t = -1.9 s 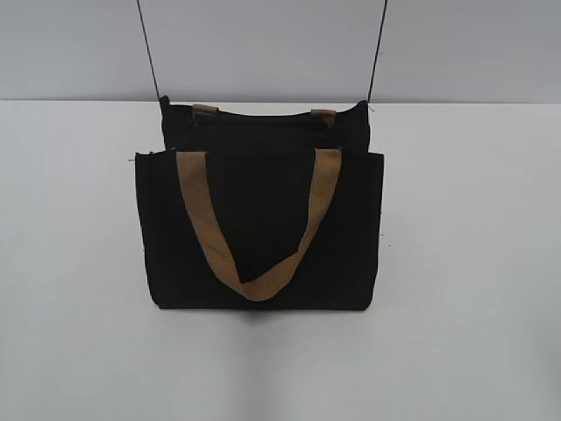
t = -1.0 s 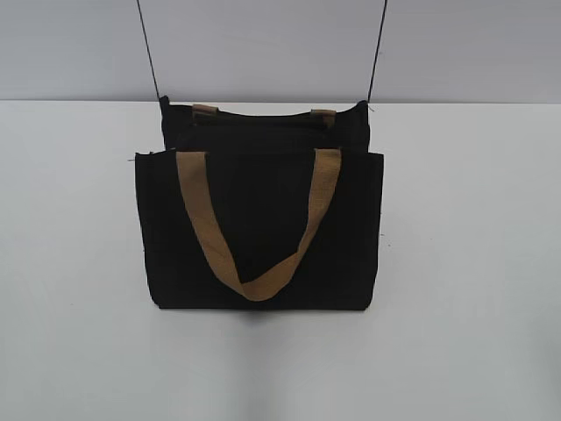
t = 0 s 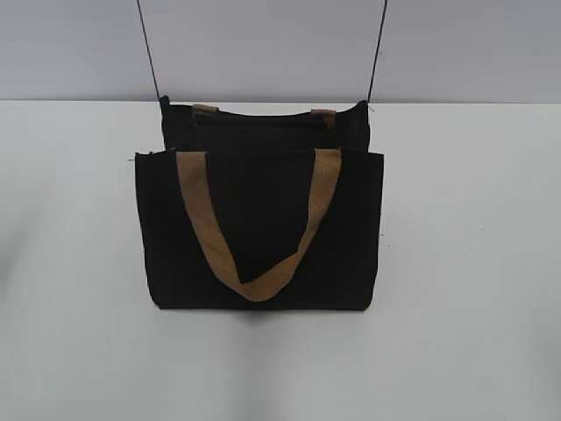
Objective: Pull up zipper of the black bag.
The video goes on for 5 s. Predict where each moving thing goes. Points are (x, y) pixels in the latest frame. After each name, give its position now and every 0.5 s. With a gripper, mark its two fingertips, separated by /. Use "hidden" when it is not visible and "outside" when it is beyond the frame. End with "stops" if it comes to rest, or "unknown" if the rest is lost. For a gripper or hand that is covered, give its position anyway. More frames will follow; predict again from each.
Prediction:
silver zipper pull: hidden hidden hidden hidden (141, 135) (148, 131) (156, 127) (160, 124) (160, 122) (161, 119) hidden
robot's left gripper: outside (96, 182)/(117, 195) (163, 214)/(173, 232) (195, 215)/(196, 216) (151, 189)/(152, 190) (106, 124)/(107, 125) (102, 110)/(103, 110) (102, 106)/(103, 107) (102, 95)/(103, 95) (107, 55)/(108, 55) (108, 53)/(109, 53)
robot's right gripper: outside outside outside outside outside outside outside outside (342, 139)/(391, 109) (161, 92)/(194, 78) (141, 133)/(168, 124)

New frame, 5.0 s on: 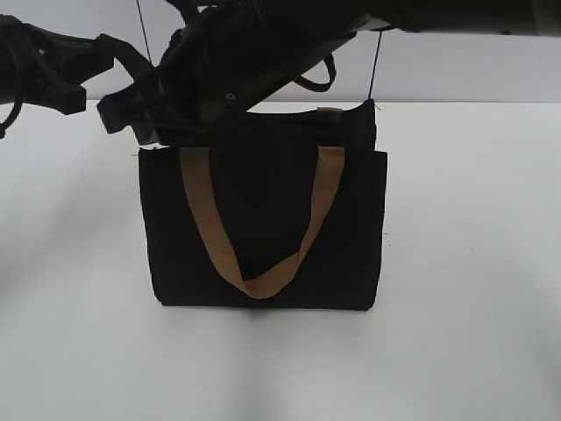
silver zipper pull: hidden hidden (162, 124) hidden hidden hidden hidden hidden hidden (337, 137) (337, 136)
robot's left gripper: (108, 53)/(109, 53) (116, 55)/(117, 55) (118, 56)/(119, 57) (121, 55)/(122, 56) (123, 57)/(124, 58) (127, 54)/(128, 54) (127, 75)/(128, 75) (91, 115)/(92, 115) (88, 116)/(89, 116) (86, 116)/(87, 116) (66, 116)/(95, 113)
robot's right gripper: (141, 133)/(168, 124) (147, 117)/(175, 116) (152, 137)/(178, 136) (162, 141)/(162, 141) (148, 139)/(175, 138) (151, 142)/(166, 143) (178, 141)/(178, 141) (165, 155)/(165, 155) (232, 154)/(232, 154) (354, 151)/(354, 151) (364, 146)/(391, 137)

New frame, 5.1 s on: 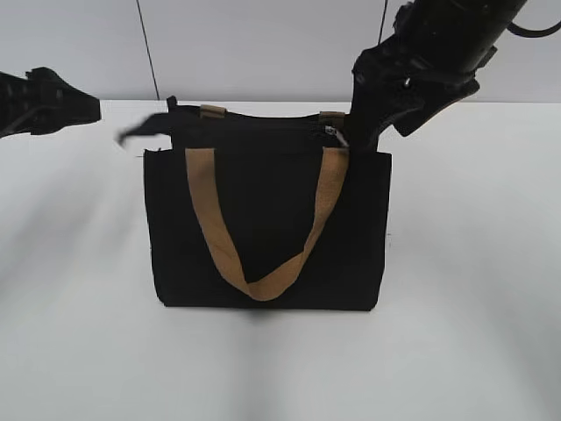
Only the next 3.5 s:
robot's left gripper: (57, 117)/(98, 112) outside/(37, 127) (72, 150)/(124, 158) (54, 219)/(113, 244) outside outside stops
robot's right gripper: (358, 145)/(397, 131) (447, 86)/(500, 62) (547, 255)/outside outside outside outside stops

